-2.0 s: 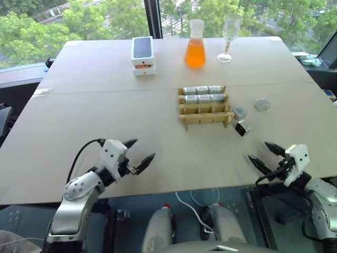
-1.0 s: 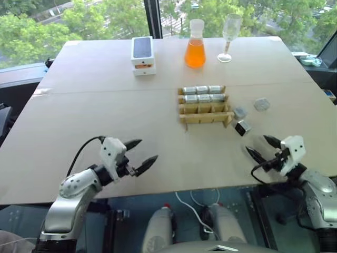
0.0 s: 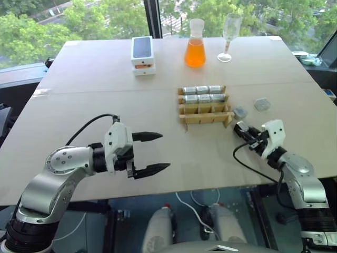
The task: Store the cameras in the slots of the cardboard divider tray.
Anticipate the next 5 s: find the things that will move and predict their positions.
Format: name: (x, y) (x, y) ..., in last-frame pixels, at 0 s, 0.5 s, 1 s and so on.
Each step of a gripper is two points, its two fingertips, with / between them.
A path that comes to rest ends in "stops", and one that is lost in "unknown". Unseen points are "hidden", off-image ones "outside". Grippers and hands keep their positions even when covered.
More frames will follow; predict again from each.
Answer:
black and silver small camera: (241, 128) (210, 108) (186, 102) (187, 109) stops
left gripper: (163, 135)/(171, 164) (152, 134)/(163, 159) (143, 133)/(158, 157) (142, 133)/(158, 156) (141, 132)/(158, 155) (147, 130)/(162, 154) (152, 128)/(166, 152) (156, 127)/(169, 151) (157, 123)/(170, 146) (161, 113)/(174, 138) (165, 113)/(177, 137)
right gripper: (234, 130)/(243, 123) (202, 112)/(211, 103) (179, 106)/(186, 95) (182, 113)/(188, 103) (185, 112)/(191, 103) (208, 103)/(219, 92) (231, 94)/(246, 81) (234, 122)/(250, 114) (229, 119)/(245, 110) (230, 117)/(243, 108) (238, 117)/(249, 109)

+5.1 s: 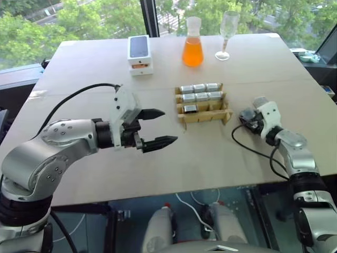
blue-grey small camera: (247, 115) (222, 108) (205, 117) (203, 119) (201, 109) (200, 102) (202, 101) (201, 105) stops
left gripper: (165, 113)/(178, 138) (188, 99)/(197, 120) (197, 105)/(202, 124) (198, 111)/(202, 121) (197, 102)/(201, 112) (196, 95)/(200, 104) (199, 95)/(203, 104) (199, 98)/(202, 108) (198, 96)/(201, 110) (199, 90)/(202, 110) (182, 80)/(194, 100)
right gripper: (240, 117)/(251, 110) (219, 116)/(221, 98) (206, 124)/(200, 109) (204, 126)/(196, 111) (217, 132)/(222, 115) (227, 140)/(243, 122) (227, 148)/(243, 131) (225, 147)/(242, 131) (226, 145)/(244, 129) (226, 142)/(245, 127) (243, 104)/(263, 96)

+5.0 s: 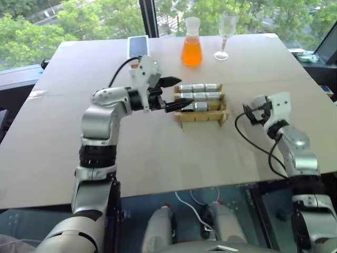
silver-grey small camera: (260, 102) (259, 102) (254, 96) (242, 90) (208, 96) (205, 98) (212, 95) (213, 102) (214, 102) (216, 103) (217, 104)
left gripper: (182, 80)/(194, 100) (174, 95)/(190, 119) (175, 91)/(192, 112) (181, 87)/(195, 105) (195, 85)/(201, 99) (203, 87)/(206, 96) (209, 86)/(213, 95) (210, 95)/(215, 103) (212, 95)/(216, 103) (215, 96)/(218, 104) (215, 96)/(219, 105)
right gripper: (243, 104)/(263, 96) (249, 100)/(265, 94) (246, 97)/(259, 88) (237, 94)/(247, 83) (209, 105)/(207, 87) (206, 109)/(207, 90) (220, 119)/(234, 100) (239, 141)/(259, 132) (236, 145)/(256, 135) stops

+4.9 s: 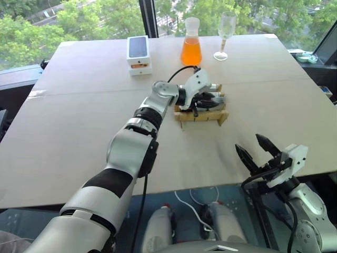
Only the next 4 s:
left gripper: (215, 96)/(219, 104) (215, 97)/(219, 105) (211, 95)/(218, 108) (208, 93)/(216, 111) (194, 87)/(202, 108) (155, 110)/(169, 132) (143, 116)/(161, 136) (141, 116)/(160, 135) (140, 116)/(160, 135)
right gripper: (235, 144)/(255, 134) (235, 142)/(256, 132) (235, 141)/(256, 131) (234, 140)/(255, 130) (231, 133)/(250, 121) (228, 113)/(241, 94) (222, 110)/(228, 92) (218, 107)/(218, 99) (216, 105)/(216, 102)

